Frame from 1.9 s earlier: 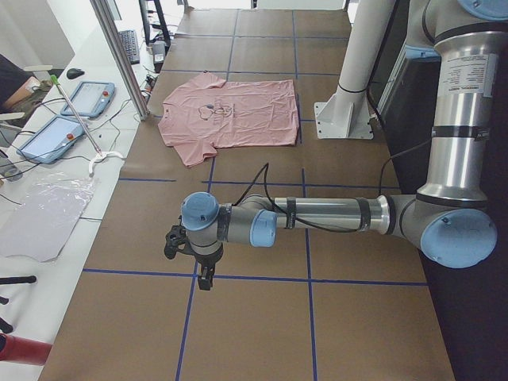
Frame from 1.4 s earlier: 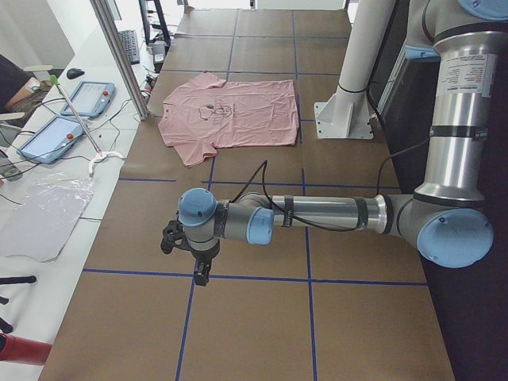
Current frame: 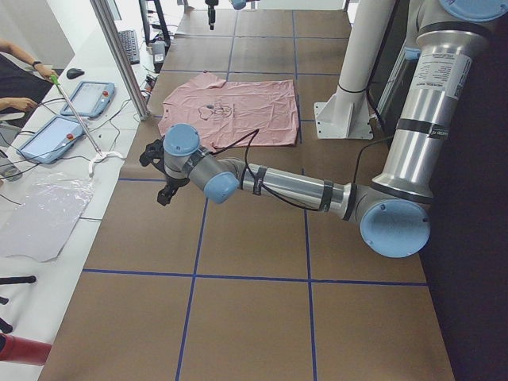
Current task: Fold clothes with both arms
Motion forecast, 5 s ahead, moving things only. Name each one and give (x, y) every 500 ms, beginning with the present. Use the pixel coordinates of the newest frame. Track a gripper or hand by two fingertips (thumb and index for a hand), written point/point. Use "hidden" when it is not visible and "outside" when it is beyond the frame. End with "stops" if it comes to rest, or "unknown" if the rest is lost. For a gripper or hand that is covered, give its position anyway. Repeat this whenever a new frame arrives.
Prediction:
hand on the left: (33, 107)/(39, 104) (38, 103)/(43, 100) (43, 99)/(48, 96) stops
hand on the right: (50, 78)/(57, 78) (49, 82)/(55, 82) (48, 86)/(52, 86) (48, 86)/(52, 86) (48, 86)/(52, 86) (57, 74)/(62, 71) (76, 51)/(82, 43) (77, 51)/(82, 45) (77, 52)/(81, 47) (76, 54)/(79, 50) (75, 55)/(78, 52)
robot's right gripper: (210, 36)/(209, 31) (209, 62)/(208, 55) (209, 72)/(209, 64) (208, 73)/(207, 66) (207, 75)/(206, 68) (207, 75)/(207, 71) (205, 73)/(205, 73) (198, 71)/(198, 71) (197, 82)/(197, 82) (197, 98)/(197, 95) (198, 98)/(197, 89)

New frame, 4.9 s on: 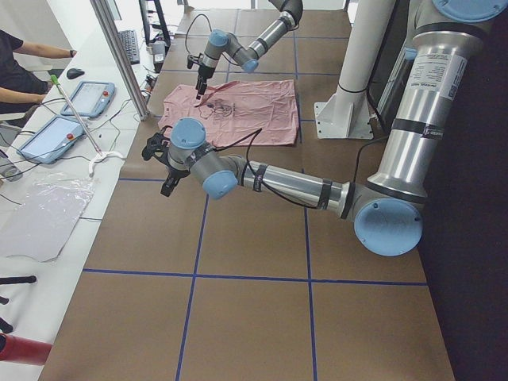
robot's left gripper: (169, 191)/(182, 170) (169, 187)/(182, 166) (169, 185)/(183, 164) (170, 183)/(184, 162) (171, 183)/(184, 162) (171, 183)/(184, 163) (171, 183)/(184, 163) (171, 183)/(184, 162) (171, 181)/(184, 160) (182, 169)/(190, 149) (183, 162)/(191, 144)
robot's right gripper: (198, 99)/(197, 91) (198, 93)/(198, 84) (201, 91)/(201, 83) (204, 92)/(204, 86) (206, 92)/(206, 87) (205, 90)/(205, 90) (209, 90)/(209, 90) (218, 93)/(218, 92) (221, 93)/(220, 88) (221, 75)/(222, 67) (224, 54)/(225, 45)

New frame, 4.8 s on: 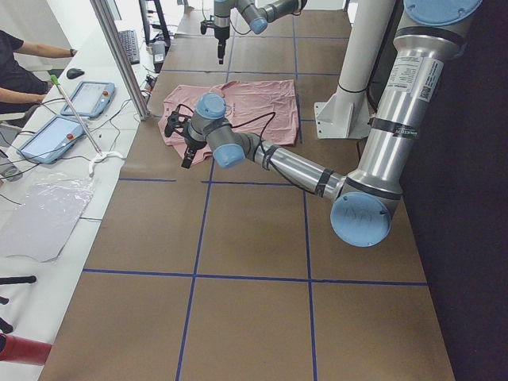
hand on the right: (75, 55)/(78, 51) (70, 61)/(74, 58) (66, 68)/(70, 65) (60, 74)/(64, 72) (54, 80)/(58, 78) (50, 83)/(54, 83) (50, 83)/(54, 83) (51, 82)/(56, 81) (59, 74)/(66, 71) (67, 66)/(76, 62) (70, 61)/(81, 56)
robot's left gripper: (185, 164)/(192, 145) (180, 161)/(187, 143) (179, 159)/(186, 143) (186, 155)/(192, 139) (191, 152)/(195, 136) (188, 160)/(192, 145) (187, 165)/(190, 152) (187, 168)/(190, 156) (187, 168)/(189, 158) (188, 163)/(188, 163) (189, 153)/(189, 153)
robot's right gripper: (223, 61)/(224, 53) (227, 47)/(226, 38) (231, 37)/(229, 28) (233, 27)/(231, 19) (234, 23)/(232, 16) stops

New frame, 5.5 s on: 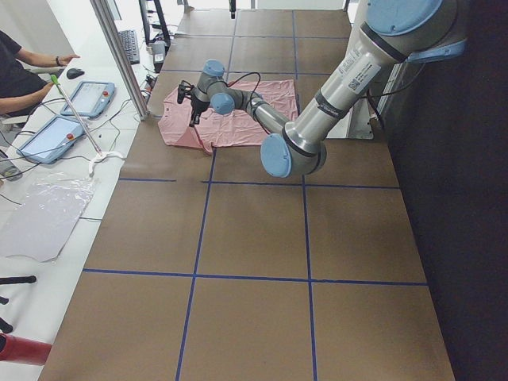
hand on the left: (49, 85)/(54, 82) (50, 82)/(55, 81) (52, 80)/(57, 81) (59, 70)/(65, 73) (85, 42)/(89, 44) (113, 26)/(118, 29) (128, 21)/(135, 25) (134, 24)/(140, 29) (124, 30)/(131, 35) (89, 43)/(94, 47) (70, 51)/(75, 53)
hand on the right: (70, 62)/(80, 56) (69, 62)/(78, 58) (68, 63)/(75, 59) (81, 55)/(87, 52) (133, 24)/(138, 23) (125, 16)/(132, 16) (118, 14)/(126, 14) (116, 16)/(123, 16) (109, 19)/(115, 17) (91, 22)/(97, 18) (80, 30)/(85, 25)
robot's left gripper: (192, 128)/(192, 128) (192, 117)/(192, 117) (201, 115)/(201, 115) (202, 115)/(201, 109) (207, 110)/(204, 95) (226, 111)/(224, 95) (253, 124)/(252, 108) (268, 133)/(267, 118) (272, 131)/(270, 116) stops
robot's right gripper: (234, 20)/(233, 14) (234, 19)/(233, 12) (235, 19)/(233, 12) (235, 19)/(233, 12) (235, 19)/(233, 12) (236, 18)/(234, 12) (239, 22)/(239, 15) (248, 38)/(250, 31) (262, 65)/(264, 58) (276, 79)/(278, 71) (285, 84)/(287, 76)

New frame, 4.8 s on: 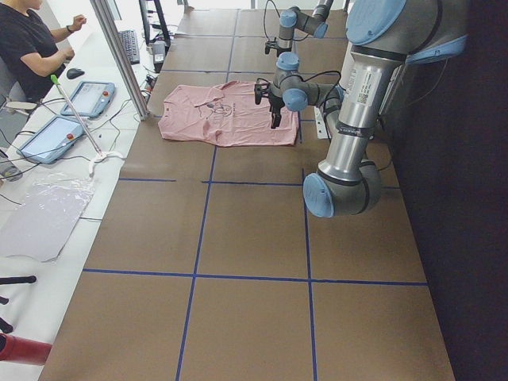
hand on the left: (69, 50)/(75, 53) (71, 52)/(76, 53) (73, 54)/(78, 53) (72, 58)/(76, 57) (70, 62)/(75, 62) (68, 63)/(73, 64) (67, 63)/(72, 64) (67, 63)/(72, 64) (67, 64)/(71, 65) stops
hand on the right: (82, 24)/(87, 19) (79, 38)/(83, 33) (76, 51)/(80, 47) (77, 51)/(81, 47) (78, 48)/(84, 42) (81, 44)/(87, 39) (82, 41)/(87, 39) (82, 41)/(87, 38) (82, 43)/(87, 39) stops
robot's left gripper: (273, 128)/(272, 113) (273, 128)/(272, 113) (273, 128)/(272, 113) (273, 129)/(272, 113) (273, 129)/(272, 113) (273, 130)/(272, 114) (273, 130)/(272, 115) (274, 130)/(273, 115) (292, 133)/(289, 119) (295, 141)/(290, 129) (295, 143)/(290, 131)
robot's right gripper: (282, 82)/(283, 74) (288, 86)/(289, 77) (289, 87)/(290, 78) (290, 88)/(291, 79) (291, 88)/(292, 82) (291, 87)/(292, 83) (291, 86)/(291, 85) (291, 86)/(291, 85) (290, 84)/(290, 84) stops

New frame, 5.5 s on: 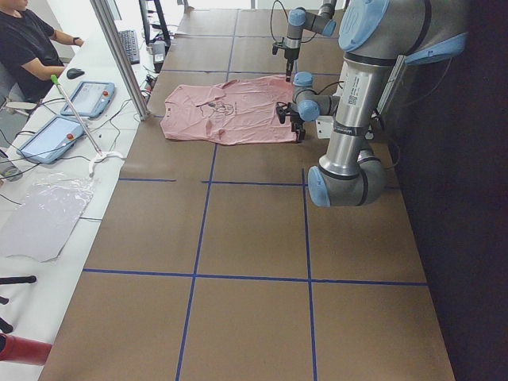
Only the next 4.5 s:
pink T-shirt: (232, 112) (232, 112) (233, 111) (235, 111) (241, 112) (245, 114) (239, 116) (231, 118) (225, 118) (221, 118)
hand on the left: (64, 67)/(69, 68) (61, 71)/(66, 73) (57, 75)/(62, 78) (53, 80)/(58, 84) (50, 90)/(54, 93) stops
hand on the right: (80, 46)/(85, 43) (79, 49)/(83, 45) (77, 51)/(82, 48) (77, 52)/(82, 48) (79, 49)/(83, 45) (79, 49)/(83, 45) (79, 50)/(83, 46) (77, 54)/(81, 50) (72, 60)/(76, 57) (69, 65)/(73, 62)
robot's left gripper: (298, 143)/(293, 132) (297, 140)/(295, 136) (296, 134)/(296, 133) (299, 131)/(299, 131) (308, 127)/(307, 127) (314, 125)/(314, 125) (289, 126)/(289, 126) (256, 126)/(256, 126) (222, 134)/(222, 133) (209, 139)/(209, 139)
robot's right gripper: (288, 82)/(288, 82) (288, 82)/(288, 82) (289, 82)/(289, 82) (293, 79)/(293, 79) (305, 76)/(305, 76) (307, 74)/(307, 74) (283, 72)/(283, 72) (252, 68)/(252, 68) (229, 73)/(230, 72) (214, 74)/(214, 74)

